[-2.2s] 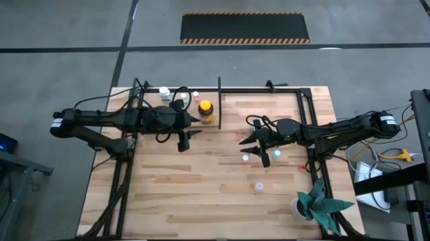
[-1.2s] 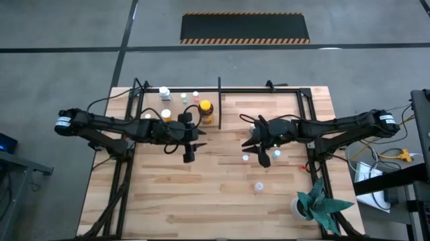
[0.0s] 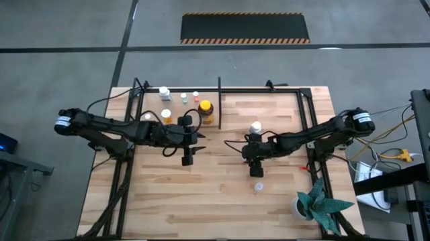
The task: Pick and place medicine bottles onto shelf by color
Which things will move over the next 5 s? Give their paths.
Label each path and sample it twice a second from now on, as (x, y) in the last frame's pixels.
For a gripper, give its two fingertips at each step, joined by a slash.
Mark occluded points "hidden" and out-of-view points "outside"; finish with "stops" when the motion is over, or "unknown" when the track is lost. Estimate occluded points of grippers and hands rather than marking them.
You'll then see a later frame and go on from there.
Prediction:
robot's left gripper: (205, 137)/(206, 146) (202, 146)/(202, 155) (188, 138)/(190, 147) (175, 128)/(177, 137) (166, 122)/(169, 131) (162, 120)/(165, 129) stops
robot's right gripper: (241, 163)/(241, 156) (241, 162)/(241, 157) (227, 156)/(227, 152) (199, 141)/(199, 136) (186, 121)/(186, 116) (180, 114)/(180, 110) (180, 117)/(180, 113) (182, 116)/(182, 111) (180, 116)/(180, 108) (185, 119)/(184, 112) (206, 154)/(204, 146)

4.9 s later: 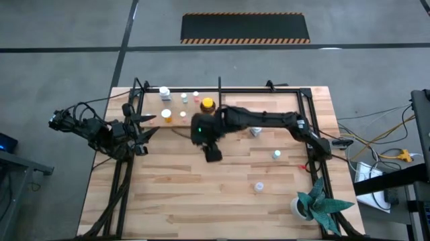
white medicine bottle: (255, 129) (255, 129) hidden (255, 129) hidden (234, 142) (224, 152) (218, 157) stops
robot's left gripper: (161, 120)/(164, 129) (162, 120)/(164, 130) (168, 124)/(171, 134) (174, 127)/(176, 136) (174, 127)/(177, 137) (185, 136)/(187, 145) (193, 140)/(195, 149) (192, 139)/(194, 148) (192, 139)/(194, 148) (195, 143)/(197, 151) (213, 150)/(215, 159)
robot's right gripper: (201, 148)/(200, 140) (219, 161)/(218, 155) (239, 136)/(240, 132) (252, 128)/(260, 123) (247, 131)/(257, 124) (240, 138)/(243, 133) (220, 156)/(221, 149) (211, 163)/(211, 156) (214, 164)/(213, 154) (224, 161)/(223, 151) (231, 155)/(230, 144)

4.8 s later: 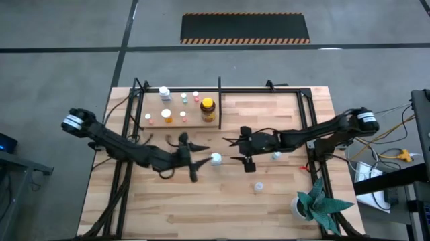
white medicine bottle: (216, 159) (216, 159) hidden hidden (210, 155) (179, 114) (160, 94) hidden hidden hidden hidden
robot's left gripper: (210, 148)/(212, 156) (216, 155)/(218, 168) (216, 152)/(218, 165) (215, 154)/(216, 163) (211, 149)/(213, 156) (175, 111)/(181, 116) (144, 93)/(151, 96) (145, 94)/(152, 96) (147, 98)/(154, 99) stops

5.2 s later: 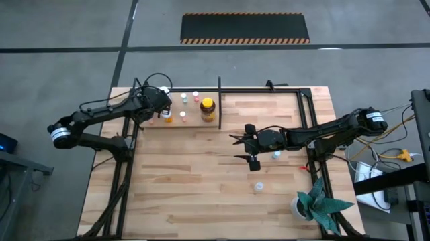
robot's left gripper: (147, 101)/(155, 102) (147, 101)/(155, 102) (148, 101)/(156, 102) (148, 101)/(156, 102) (148, 101)/(156, 103) (147, 102)/(159, 104) (156, 97)/(165, 103) (159, 98)/(159, 99) (157, 101)/(158, 101) (154, 107)/(154, 107) (159, 98)/(159, 98)

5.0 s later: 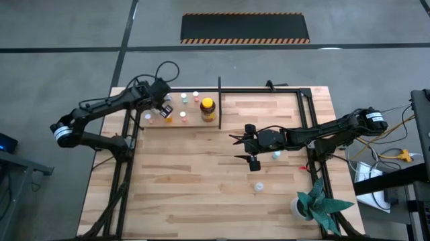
robot's left gripper: (159, 98)/(159, 98) (158, 107)/(158, 107) (154, 106)/(154, 106) (150, 96)/(150, 96) (155, 100)/(155, 100) (159, 107)/(159, 107) (153, 107)/(153, 107) (152, 97)/(152, 97) (153, 98)/(153, 98) (157, 101)/(157, 101) (159, 111)/(159, 111)

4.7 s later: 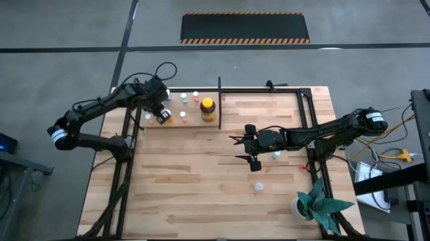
robot's left gripper: (161, 107)/(161, 107) (154, 110)/(154, 110) (153, 102)/(153, 102) (151, 96)/(151, 96) (154, 100)/(154, 100) (153, 98)/(153, 98) (152, 101)/(152, 101) (154, 100)/(154, 100) (154, 109)/(154, 109) (153, 105)/(153, 105) (151, 97)/(151, 97)

